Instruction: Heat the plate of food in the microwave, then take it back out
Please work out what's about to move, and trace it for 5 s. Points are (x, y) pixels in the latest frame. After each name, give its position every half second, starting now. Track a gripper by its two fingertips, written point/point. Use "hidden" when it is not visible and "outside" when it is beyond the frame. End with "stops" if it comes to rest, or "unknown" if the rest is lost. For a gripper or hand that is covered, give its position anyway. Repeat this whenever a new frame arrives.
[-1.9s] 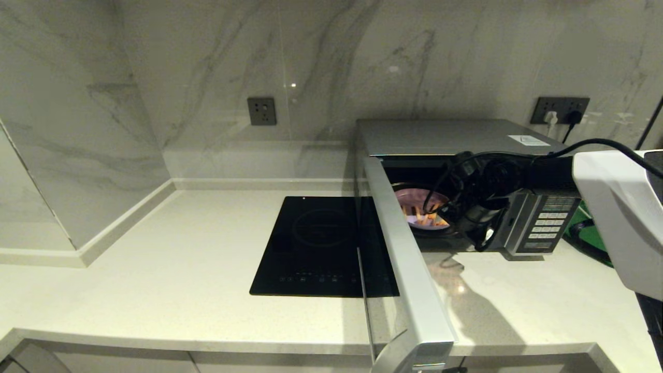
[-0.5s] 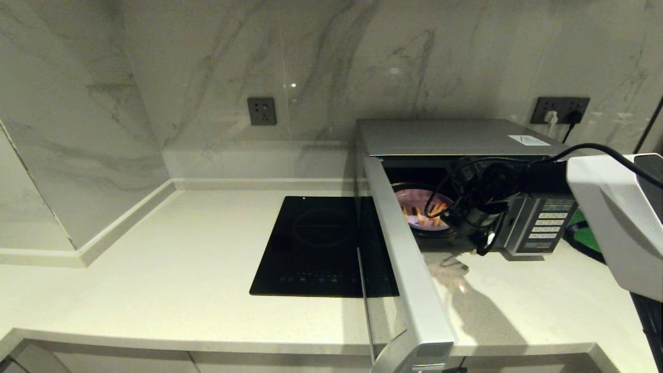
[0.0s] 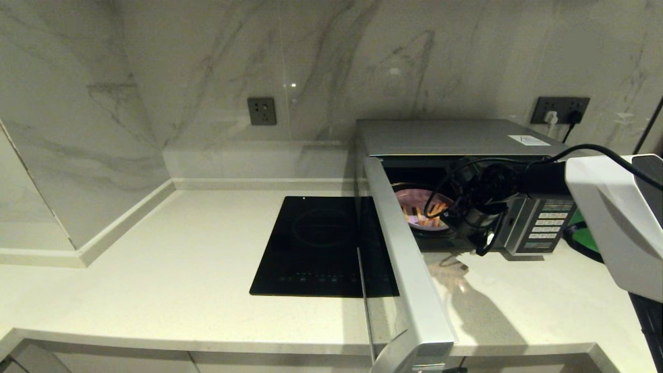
purple plate of fries: (423, 209) (424, 213) (426, 216) (427, 218) (427, 212) (434, 207) (460, 216) (500, 236) (548, 257) (628, 280) (654, 302)
robot's right gripper: (446, 224)/(476, 250) (448, 226)/(475, 249) (459, 235)/(463, 239) (461, 235)/(462, 236) (463, 225)/(464, 226) (469, 216)/(470, 217) (489, 231)/(490, 232) (524, 250)/(525, 251) (604, 284)/(606, 285) outside outside

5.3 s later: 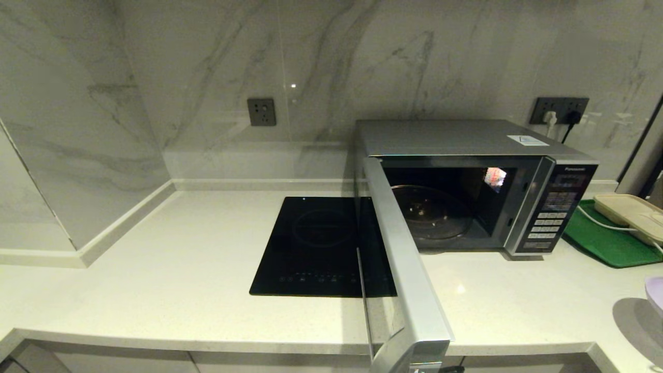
robot's right gripper: outside outside outside outside outside outside outside outside (632, 189)/(634, 190) (484, 200)/(486, 200) (407, 245)/(409, 245)

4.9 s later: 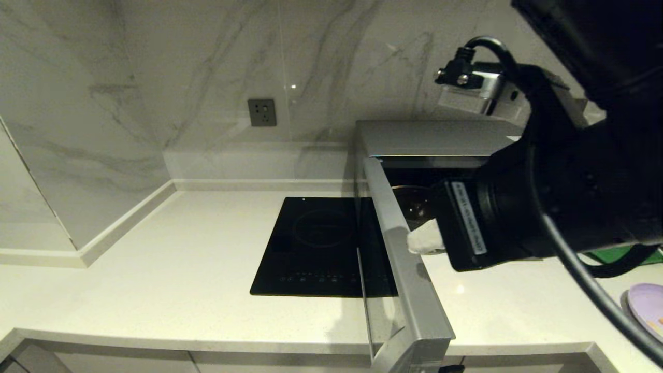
silver-framed glass microwave door: (392, 269) (392, 269) (408, 272) (447, 267) (462, 251) (469, 233) (462, 218) (457, 212) (453, 208) stops
robot's right gripper: (416, 239)/(417, 239) (381, 268)/(383, 268) (404, 284)/(406, 283) (459, 249)/(461, 249) (516, 207)/(517, 208) (556, 210)/(557, 211) (558, 198)/(560, 199) (543, 188)/(544, 189) (526, 179)/(527, 180) (522, 177)/(523, 177) (541, 209)/(542, 210)

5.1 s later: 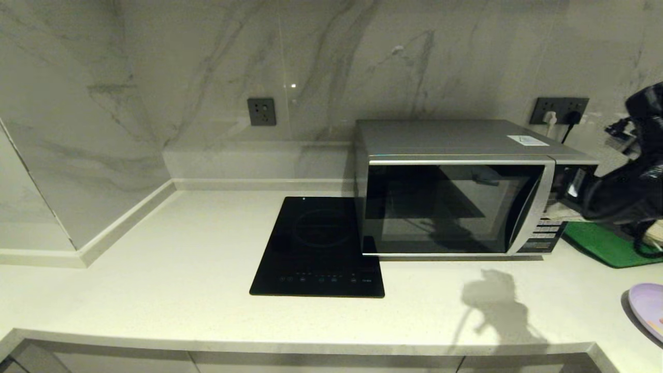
robot's right gripper: (551, 212)/(552, 213) (503, 107)/(504, 108) outside outside outside outside outside outside outside stops

